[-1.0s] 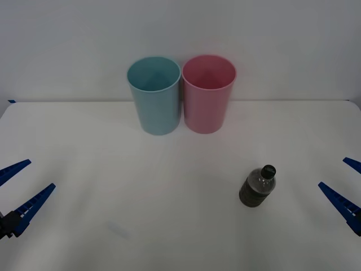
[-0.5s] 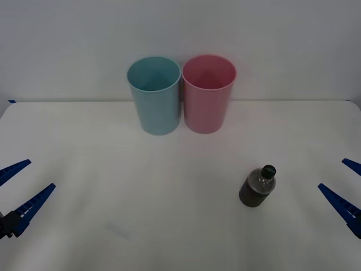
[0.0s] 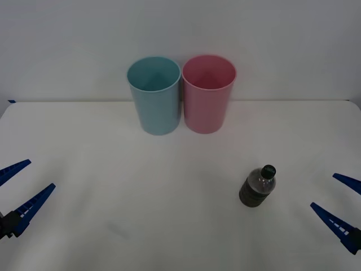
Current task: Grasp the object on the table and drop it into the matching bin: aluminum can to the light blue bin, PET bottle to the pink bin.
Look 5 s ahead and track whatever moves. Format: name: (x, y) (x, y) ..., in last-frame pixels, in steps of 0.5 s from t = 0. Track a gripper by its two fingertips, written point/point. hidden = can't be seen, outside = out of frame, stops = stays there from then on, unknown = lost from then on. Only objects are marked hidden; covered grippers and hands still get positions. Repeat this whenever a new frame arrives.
PET bottle with black cap: (258, 186) (258, 186) (258, 186) (258, 186) (258, 186) (258, 186) (256, 187) (256, 185) (255, 168) (260, 142) (265, 103)
robot's right gripper: (316, 204)/(336, 177) (305, 217)/(325, 187) (285, 217)/(304, 188) (262, 209)/(282, 183) (246, 203)/(266, 178) (236, 198)/(257, 174) (242, 191)/(253, 178) (244, 185)/(249, 179) (241, 167)/(246, 162) (245, 141)/(250, 135) (248, 106)/(253, 100)

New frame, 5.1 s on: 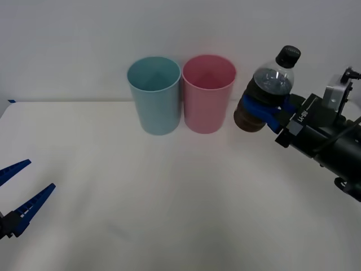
PET bottle with black cap: (266, 91) (247, 66) (229, 43) (215, 36) (213, 39) (211, 71) (210, 98) stops
robot's right gripper: (248, 94)/(253, 88) (233, 62)/(239, 57) (214, 47)/(220, 43) (204, 41)/(209, 37) (199, 43)/(212, 34) (198, 52)/(222, 34) (221, 82)/(243, 60) (247, 119)/(265, 94) (272, 155)/(290, 124) (292, 183)/(310, 153) (311, 211)/(327, 182)

